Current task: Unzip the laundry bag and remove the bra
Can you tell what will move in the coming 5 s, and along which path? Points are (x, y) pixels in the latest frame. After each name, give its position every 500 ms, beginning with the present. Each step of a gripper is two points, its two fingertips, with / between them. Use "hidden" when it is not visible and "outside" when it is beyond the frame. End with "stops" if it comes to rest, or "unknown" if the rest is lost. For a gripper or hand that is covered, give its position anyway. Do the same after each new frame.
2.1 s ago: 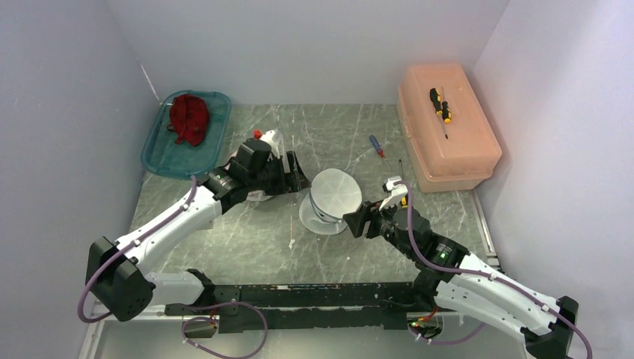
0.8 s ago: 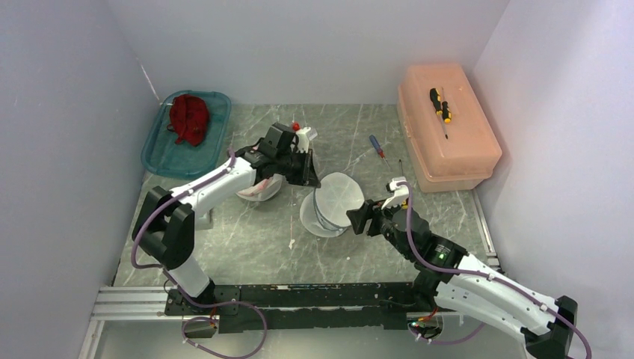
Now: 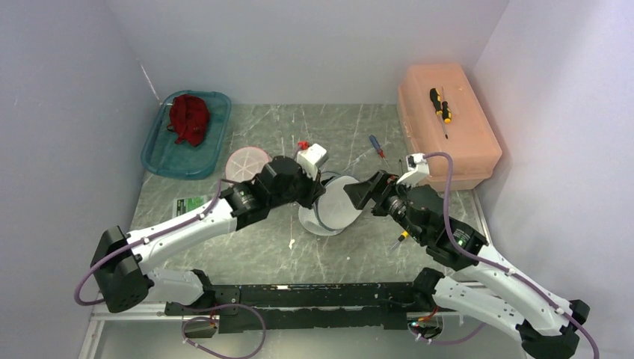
white mesh laundry bag with grey zipper: (331, 204) (339, 207) (335, 207) (335, 205) (333, 205) (332, 204) (331, 201) (331, 201) (318, 185) (321, 174) (320, 179)
black bra: hidden (334, 201) (332, 198) (330, 199) (328, 199) (325, 198) (322, 196) (320, 196) (312, 184) (308, 176) (308, 180)
robot's left gripper: (325, 190)/(325, 190) (335, 202)/(335, 202) (337, 204)/(338, 205) (318, 185)/(337, 198) (314, 173)/(336, 183) (307, 187)/(318, 191) (291, 172)/(315, 179) (296, 186)/(304, 188) (294, 170)/(294, 170) (286, 177)/(286, 177) (293, 182)/(293, 182)
robot's right gripper: (346, 185)/(367, 189) (349, 184)/(364, 196) (349, 196)/(353, 199) (359, 206)/(359, 206) (363, 211)/(363, 211) (359, 206)/(359, 206) (361, 203)/(361, 203) (362, 206)/(363, 206) (342, 177)/(342, 177) (362, 162)/(363, 162) (374, 182)/(388, 182)

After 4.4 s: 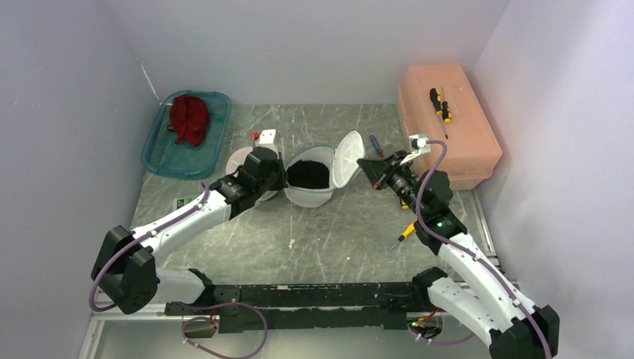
white mesh laundry bag with grey zipper: (321, 174) (320, 179) (319, 184) (322, 188) (327, 188) (325, 188) (325, 189) (322, 193) (324, 195) (327, 194) (335, 196)
black bra: (308, 176) (308, 180) (308, 184) (309, 188) (311, 191) (310, 192) (308, 194) (308, 195) (308, 195) (314, 195) (320, 196)
robot's left gripper: (287, 174)/(287, 174) (292, 181)/(292, 181) (293, 187)/(293, 187) (295, 195)/(295, 195) (297, 197)/(297, 197) (295, 202)/(295, 202) (294, 201)/(294, 201) (294, 201)/(294, 201) (288, 202)/(288, 202) (294, 201)/(294, 201) (297, 201)/(297, 201)
robot's right gripper: (360, 159)/(360, 159) (373, 180)/(385, 181) (345, 179)/(356, 176) (315, 187)/(325, 183) (325, 225)/(333, 221) (319, 189)/(333, 184) (322, 212)/(332, 208) (326, 231)/(339, 226) (330, 189)/(349, 186) (324, 190)/(343, 188) (333, 198)/(349, 198)

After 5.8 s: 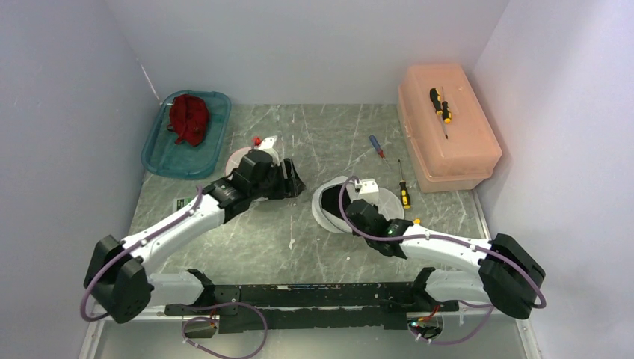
black bra: (335, 202) (337, 207) (339, 212) (341, 216) (341, 217) (339, 215) (336, 213) (333, 214) (333, 216) stops
robot's left gripper: (287, 188)/(305, 187) (324, 204)/(338, 205) (326, 216)/(341, 219) (319, 220)/(336, 225) (314, 212)/(334, 218) (298, 211)/(319, 214) (308, 209)/(312, 209) (310, 216)/(310, 216) (314, 220)/(314, 220) (315, 225)/(315, 225) (318, 227)/(318, 227)
robot's right gripper: (357, 218)/(357, 218) (355, 213)/(356, 213) (356, 218)/(357, 218) (359, 224)/(360, 224) (359, 228)/(359, 228) (357, 228)/(357, 228) (357, 228)/(358, 228) (344, 209)/(357, 207) (326, 221)/(337, 218) (339, 220)/(359, 219) (337, 222)/(357, 222)

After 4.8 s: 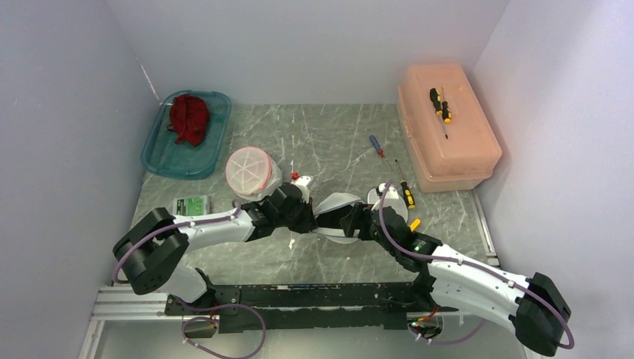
white mesh laundry bag with grey zipper: (357, 214) (357, 215) (357, 214) (358, 213) (357, 214) (359, 221) (361, 226) stops
yellow-handled screwdriver: (409, 231) (409, 231) (409, 231) (409, 231) (409, 231) (417, 238) (424, 244) stops
robot's left gripper: (317, 226)/(317, 226) (317, 229)/(317, 229) (314, 228)/(314, 228) (315, 226)/(315, 226) (315, 225)/(315, 225) (317, 222)/(317, 222) (321, 213)/(321, 213) (315, 213)/(315, 213) (306, 206)/(328, 209) (317, 221)/(335, 226) (322, 223)/(326, 224)
robot's right gripper: (341, 220)/(361, 220) (327, 221)/(345, 217) (316, 227)/(334, 217) (319, 220)/(333, 214) (327, 213)/(328, 213) (337, 218)/(338, 218) (341, 220)/(342, 220) (345, 213)/(346, 212) (345, 215)/(345, 215) (345, 215)/(345, 214) (336, 222)/(348, 217)

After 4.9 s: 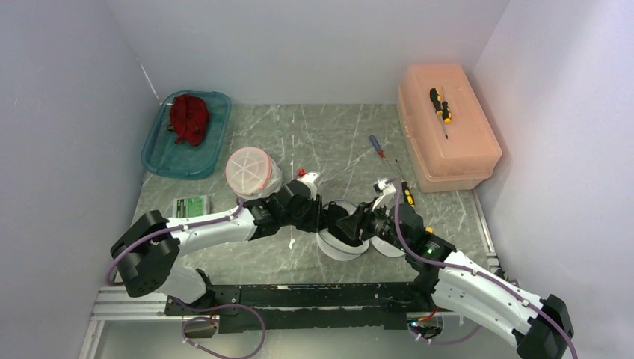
black bra: (343, 225) (341, 227) (342, 229) (342, 231) (343, 231) (347, 219) (351, 207) (359, 182) (351, 172) (352, 169) (357, 167)
robot's left gripper: (322, 223)/(327, 224) (325, 222)/(325, 222) (325, 223)/(325, 223) (326, 223)/(326, 223) (326, 223)/(326, 223) (326, 222)/(326, 222) (317, 218)/(329, 222) (303, 189)/(327, 197) (331, 166)/(357, 185) (332, 161)/(357, 176) (345, 164)/(352, 168)
robot's right gripper: (337, 221)/(347, 218) (335, 214)/(350, 210) (330, 216)/(346, 213) (328, 208)/(340, 208) (336, 213)/(341, 213) (348, 210)/(348, 210) (358, 186)/(358, 186) (366, 163)/(367, 163) (361, 148)/(362, 148) (355, 145)/(356, 145) (352, 145)/(353, 145)

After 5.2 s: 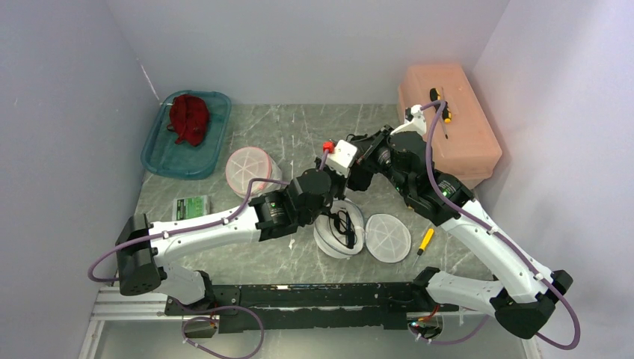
black bra: (360, 167) (351, 162) (279, 137) (188, 112) (187, 133) (189, 146) (191, 155) stops
robot's left gripper: (348, 165)/(349, 165) (341, 160)/(341, 160) (280, 122)/(280, 122) (180, 115)/(180, 115) (179, 134)/(179, 134) (184, 152)/(184, 152) (182, 160)/(182, 160) (176, 162)/(184, 149) (163, 141)/(176, 124) (287, 177)/(307, 176) (301, 217)/(319, 217)
robot's right gripper: (352, 144)/(352, 144) (337, 139)/(362, 147) (370, 182)/(392, 171) (343, 223)/(360, 215) (347, 222)/(363, 211) (348, 223)/(365, 211) (348, 222)/(366, 210) (349, 221)/(368, 210) (350, 217)/(369, 207) (341, 215)/(359, 209) (332, 224)/(348, 220)

